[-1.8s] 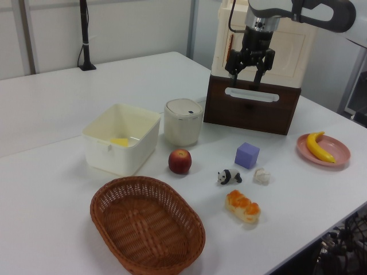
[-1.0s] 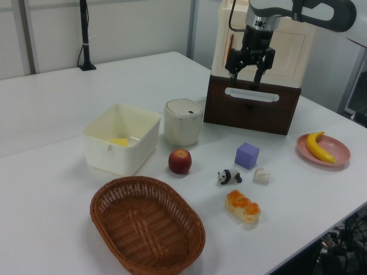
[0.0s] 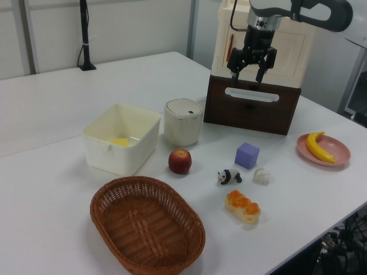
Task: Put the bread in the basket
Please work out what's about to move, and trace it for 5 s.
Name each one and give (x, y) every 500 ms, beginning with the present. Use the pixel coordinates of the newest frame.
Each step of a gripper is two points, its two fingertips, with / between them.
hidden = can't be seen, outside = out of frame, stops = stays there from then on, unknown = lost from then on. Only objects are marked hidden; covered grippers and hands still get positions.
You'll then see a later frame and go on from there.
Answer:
gripper: (258, 81)/(235, 83) (260, 86)/(237, 89) (259, 92)/(236, 96) (269, 107)/(245, 111) (267, 131)/(245, 137) (265, 145)/(245, 153) (264, 143)/(244, 150) (263, 142)/(242, 152) (257, 152)/(236, 164) (252, 164)/(233, 177) (255, 172)/(236, 184)

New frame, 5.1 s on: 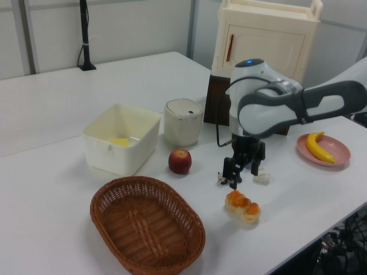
orange-topped bread roll: (243, 207) (243, 207) (243, 207) (242, 206) (238, 195) (222, 160) (194, 172) (179, 192) (161, 201) (144, 220) (136, 235)
gripper: (253, 174)/(234, 187) (249, 182)/(230, 195) (246, 193)/(227, 207) (248, 196)/(232, 209) (236, 193)/(233, 195) (219, 156)/(216, 158) (190, 167)/(188, 169) (175, 188)/(173, 190) (160, 192)/(153, 198) (166, 182)/(144, 200) (194, 136)/(170, 146)

